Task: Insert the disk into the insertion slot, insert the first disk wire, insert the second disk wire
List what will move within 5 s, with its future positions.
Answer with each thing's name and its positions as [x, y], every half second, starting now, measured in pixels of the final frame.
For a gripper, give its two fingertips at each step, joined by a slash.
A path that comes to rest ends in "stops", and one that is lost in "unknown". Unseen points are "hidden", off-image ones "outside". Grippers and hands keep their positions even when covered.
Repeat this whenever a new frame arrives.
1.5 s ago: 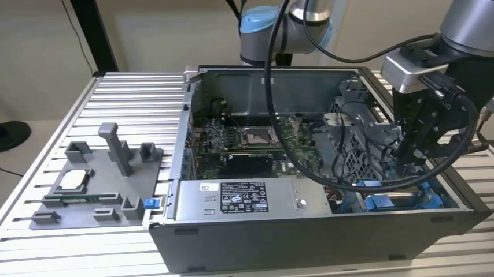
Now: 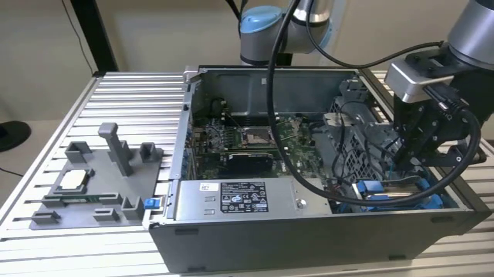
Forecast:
gripper: [402, 163]/[402, 163] [402, 163]/[402, 163] [406, 162]/[406, 162] [407, 163]/[407, 163] [407, 164]/[407, 164] [407, 165]/[407, 165] [405, 163]/[405, 163] [410, 163]/[410, 163] [413, 164]/[413, 164] [414, 167]/[414, 167] [416, 170]/[416, 170]

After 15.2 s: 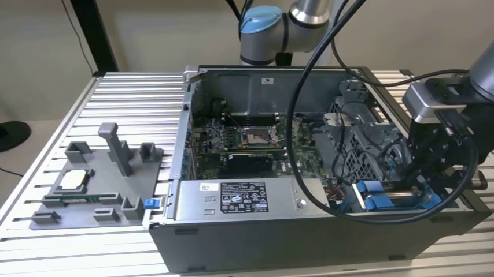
gripper: [409, 178]/[409, 178] [408, 178]/[408, 178] [407, 179]/[407, 179] [406, 180]/[406, 180] [406, 183]/[406, 183] [398, 157]/[424, 204] [398, 158]/[423, 204] [399, 157]/[425, 203] [401, 154]/[428, 200] [404, 151]/[432, 198] [405, 149]/[434, 196]

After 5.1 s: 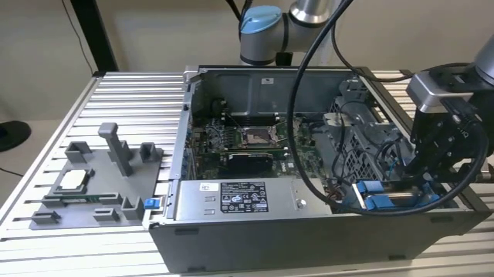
gripper: [405, 149]/[434, 196] [414, 175]/[414, 175] [413, 176]/[413, 176] [411, 179]/[411, 179] [410, 179]/[410, 179] [417, 170]/[417, 170] [421, 165]/[421, 165] [425, 153]/[437, 171] [420, 134]/[453, 181] [422, 132]/[455, 177] [419, 132]/[450, 177]

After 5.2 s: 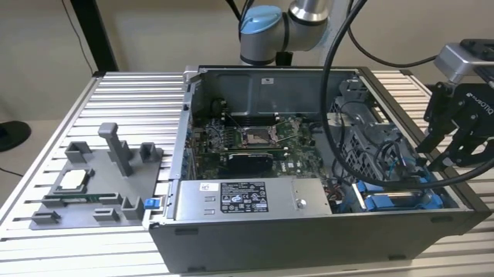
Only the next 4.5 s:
gripper: [419, 133]/[450, 177] [417, 133]/[448, 178] [417, 134]/[448, 178] [417, 135]/[447, 178] [420, 144]/[438, 171] [425, 160]/[425, 160] [426, 160]/[426, 160] [424, 163]/[424, 163] [419, 167]/[419, 167] [413, 169]/[413, 169]

